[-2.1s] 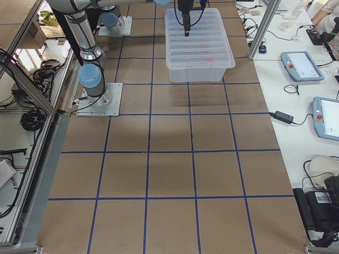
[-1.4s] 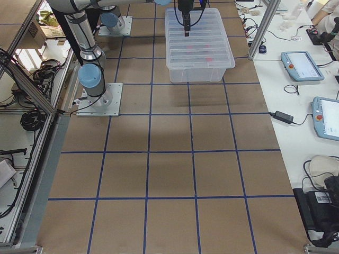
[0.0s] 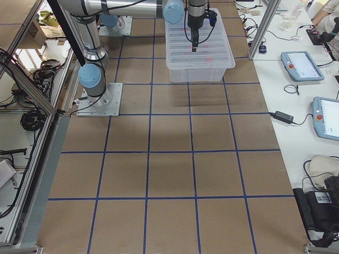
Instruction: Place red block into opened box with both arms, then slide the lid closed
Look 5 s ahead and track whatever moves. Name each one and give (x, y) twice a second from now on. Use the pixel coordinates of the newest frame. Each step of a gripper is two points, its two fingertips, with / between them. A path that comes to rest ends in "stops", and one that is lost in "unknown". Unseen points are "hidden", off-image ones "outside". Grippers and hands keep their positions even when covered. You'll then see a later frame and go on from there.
clear plastic lid: (197, 38) (197, 38) (197, 38) (198, 40) (198, 43) (199, 50) (199, 57) (200, 62) stops
robot's left gripper: outside outside outside outside outside outside outside outside (183, 2)/(179, 7) (182, 6)/(178, 10) (182, 9)/(178, 13)
robot's right gripper: (193, 41)/(194, 52) (201, 55)/(204, 65) (203, 64)/(205, 74) (204, 66)/(207, 77) (205, 72)/(209, 83) (206, 83)/(210, 95) (206, 92)/(210, 104) (206, 94)/(210, 107) (208, 91)/(212, 104) (209, 68)/(213, 80) (198, 42)/(201, 54)

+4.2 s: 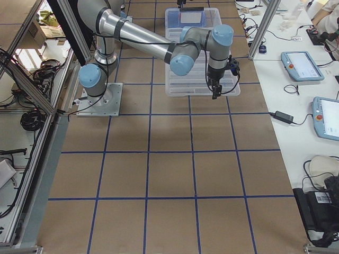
robot's left gripper: (183, 4)/(179, 8) (182, 7)/(177, 11) (183, 10)/(178, 14) (184, 11)/(179, 15) (183, 14)/(181, 16) (186, 10)/(185, 11) outside outside (188, 5)/(188, 7) (186, 20)/(186, 22) (185, 28)/(185, 30)
robot's right gripper: (210, 86)/(214, 98) (205, 58)/(209, 70) (196, 36)/(198, 47) (192, 28)/(193, 38) stops

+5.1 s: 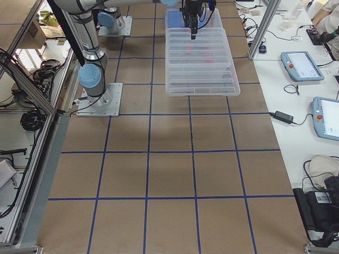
robot's left gripper: (185, 29)/(185, 31) (183, 33)/(183, 35) (182, 34)/(182, 36) (182, 33)/(182, 37) (185, 25)/(186, 31) (190, 6)/(191, 13) outside outside outside stops
robot's right gripper: (192, 29)/(193, 39) (192, 29)/(193, 39) (192, 29)/(193, 39) (192, 29)/(193, 39) (192, 29)/(193, 39) (192, 29)/(193, 39) (195, 35)/(196, 45) (199, 66)/(201, 79) (202, 97)/(205, 111) (202, 102)/(205, 116) (204, 93)/(207, 107)

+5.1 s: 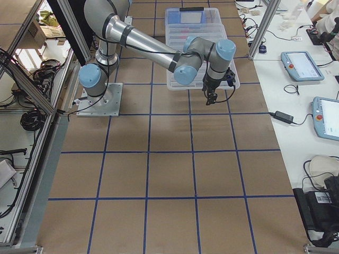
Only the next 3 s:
clear plastic lid: (200, 57) (199, 50) (198, 43) (198, 40) (197, 39) stops
robot's right gripper: (204, 91)/(208, 104) (205, 82)/(209, 95) (204, 75)/(208, 87) (203, 70)/(207, 82) (203, 66)/(206, 78) (206, 62)/(209, 73) (197, 36)/(199, 47)

